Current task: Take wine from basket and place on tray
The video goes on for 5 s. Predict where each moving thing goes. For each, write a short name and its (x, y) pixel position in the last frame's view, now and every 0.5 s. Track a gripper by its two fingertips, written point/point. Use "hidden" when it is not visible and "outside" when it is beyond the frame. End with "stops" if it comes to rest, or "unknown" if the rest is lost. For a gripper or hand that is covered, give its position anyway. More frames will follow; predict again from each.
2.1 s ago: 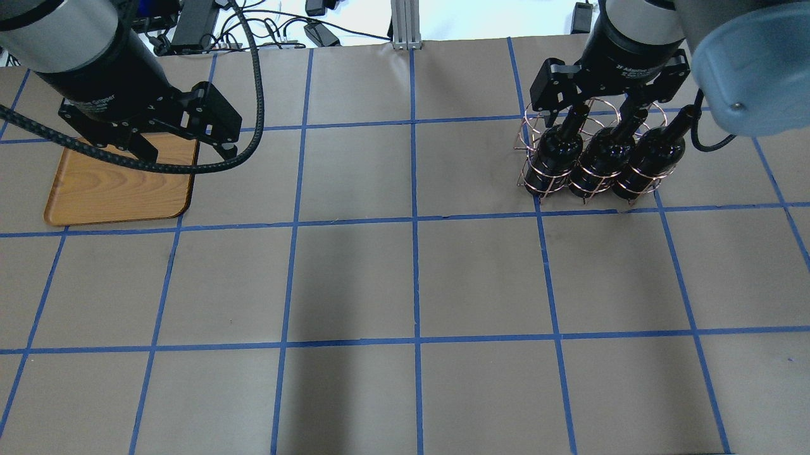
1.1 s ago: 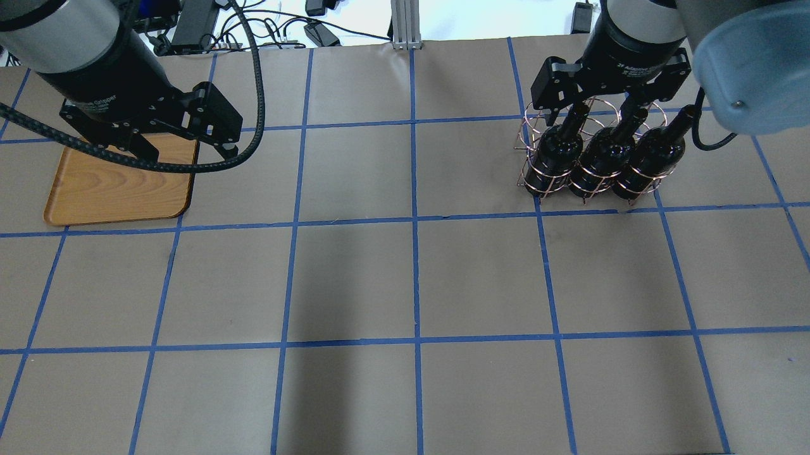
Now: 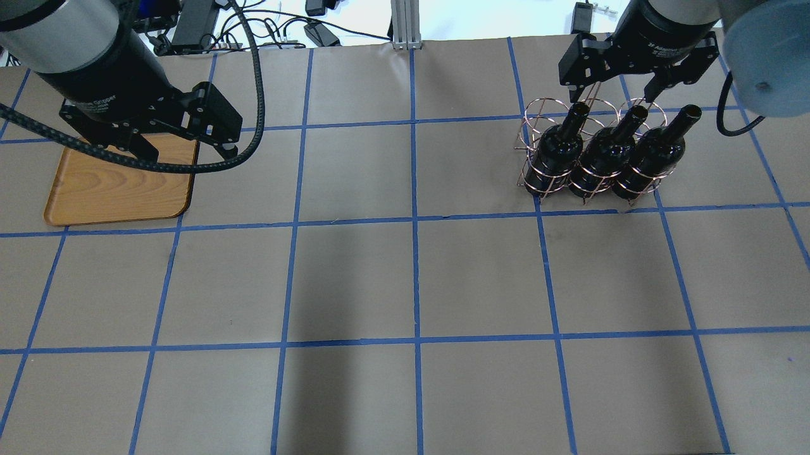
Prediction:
robot's right gripper: (574, 97)/(642, 98) (594, 82)/(657, 80) (608, 94)/(663, 90) (604, 109)/(655, 106) (604, 121)/(652, 119) (604, 129)/(645, 126) (612, 135)/(649, 132) (610, 136)/(647, 133) (617, 136)/(643, 134) (624, 136)/(638, 135) (630, 127)/(630, 127)

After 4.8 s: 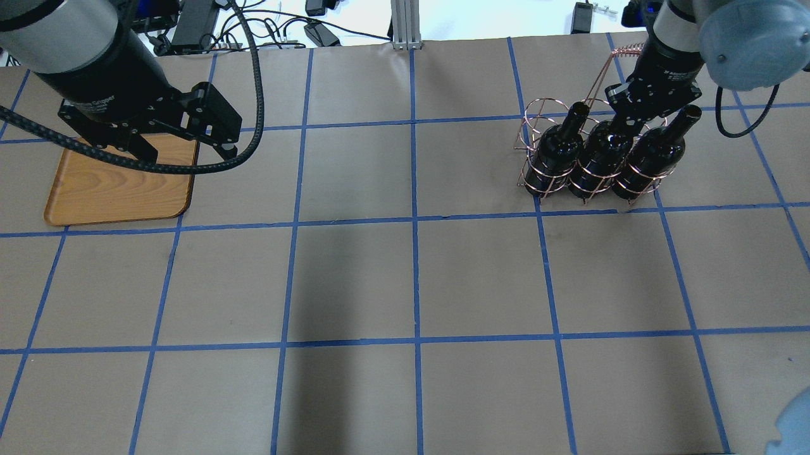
dark wine bottle: (605, 153) (605, 152) (605, 152) (605, 152) (605, 151) (605, 149) (607, 143) (610, 137) (614, 133) (608, 143) (604, 150)
robot's right gripper: (631, 132)/(631, 132) (624, 124)/(636, 123) (608, 121)/(650, 118) (610, 122)/(643, 120) (612, 122)/(636, 121) (613, 119)/(631, 118) (619, 105)/(638, 104) (625, 97)/(644, 96) (632, 92)/(652, 91) (640, 91)/(655, 90) (644, 92)/(644, 92)

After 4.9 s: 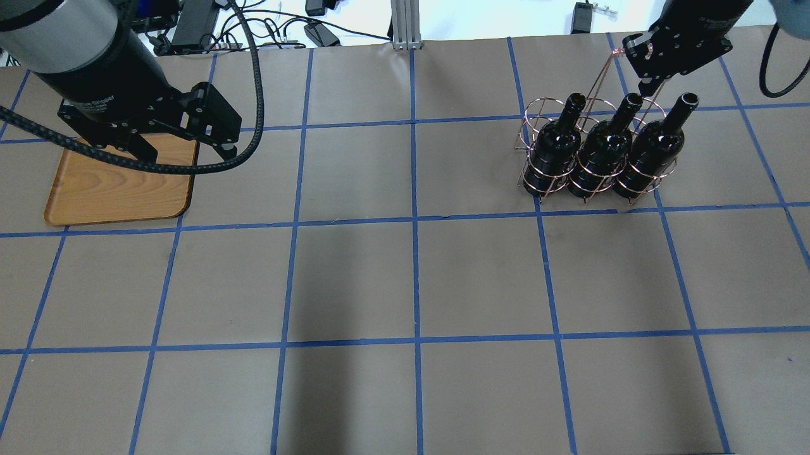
dark wine bottle: (604, 150) (604, 150) (604, 150) (604, 150) (604, 150) (604, 150) (604, 150) (604, 150) (611, 145) (621, 136) (636, 128)
robot's right gripper: (645, 90)/(645, 90) (625, 100)/(646, 96) (608, 106)/(651, 99) (607, 114)/(641, 108) (608, 116)/(638, 112) (609, 116)/(637, 113) (611, 117)/(636, 115) (613, 118)/(632, 117) (622, 111)/(642, 109) (634, 100)/(654, 98) (653, 98)/(676, 96)

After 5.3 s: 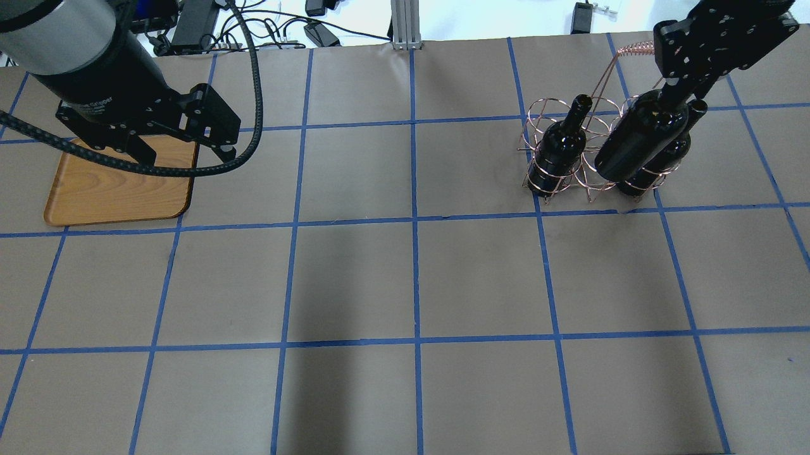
dark wine bottle: (647, 130) (618, 140) (542, 149) (465, 169) (398, 189) (368, 207) (362, 215) stops
robot's left gripper: (157, 161)/(230, 158) (156, 161)/(229, 158) (152, 163)/(226, 159) (149, 164)/(223, 160) (147, 164)/(221, 161) (148, 166)/(222, 162) (149, 167)/(223, 164) (150, 168)/(223, 164) (154, 166)/(227, 161) (194, 156)/(263, 142) (275, 156)/(339, 144)
robot's right gripper: (667, 96)/(692, 94) (646, 106)/(673, 104) (553, 120)/(579, 119) (425, 150)/(449, 150) (377, 173)/(399, 175) (347, 192)/(368, 195) (348, 202)/(368, 204) (337, 189)/(378, 196) (391, 134)/(441, 140) (496, 90)/(555, 88) (550, 95)/(616, 88)

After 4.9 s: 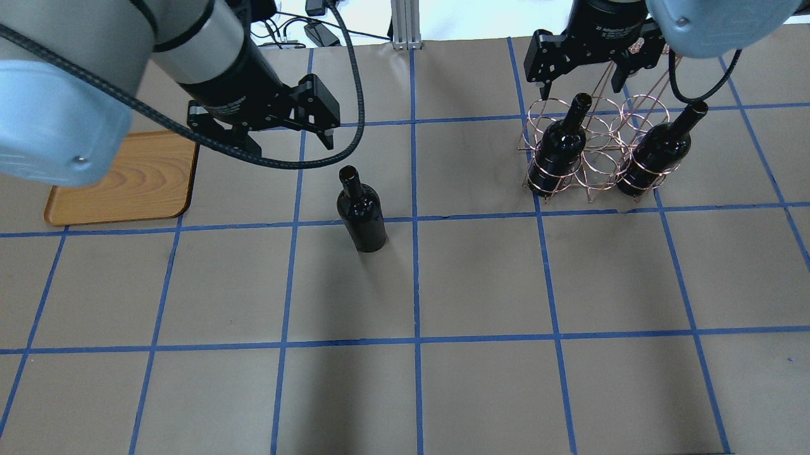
dark wine bottle: (361, 212) (361, 212) (361, 212) (361, 212) (362, 213) (364, 214) (361, 209) (317, 182) (206, 155) (147, 146) (134, 144)
robot's left gripper: (264, 155)/(329, 142) (298, 154)/(357, 143) (319, 162)/(375, 153) (323, 176)/(377, 169) (325, 180)/(377, 173) (336, 182)/(368, 178) (349, 186)/(368, 182) (301, 151)/(320, 146) (170, 110)/(190, 107) (66, 110)/(85, 108) (83, 111)/(100, 110)
robot's right gripper: (544, 94)/(610, 88) (559, 98)/(625, 90) (543, 105)/(607, 99) (540, 108)/(604, 102) (545, 105)/(610, 100) (554, 103)/(619, 99) (561, 101)/(627, 97) (566, 103)/(633, 99) stops

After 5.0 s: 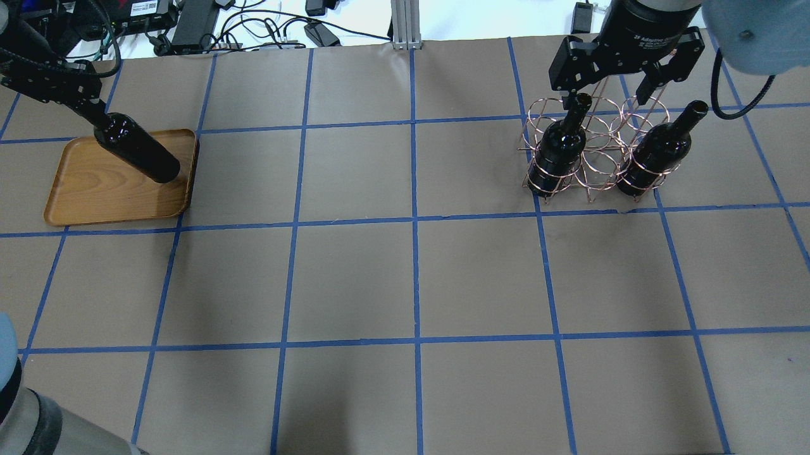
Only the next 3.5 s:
robot's left gripper: (85, 112)/(102, 110) (90, 116)/(107, 114) (92, 120)/(109, 118) (69, 111)/(109, 107) (55, 100)/(112, 93) (119, 107)/(187, 94) (133, 117)/(204, 102) (145, 129)/(216, 116)
robot's right gripper: (567, 104)/(635, 100) (566, 103)/(633, 100) (562, 107)/(628, 103) (560, 107)/(626, 105) (569, 113)/(636, 109) (578, 119)/(646, 112) (568, 121)/(636, 117) (562, 124)/(630, 123)

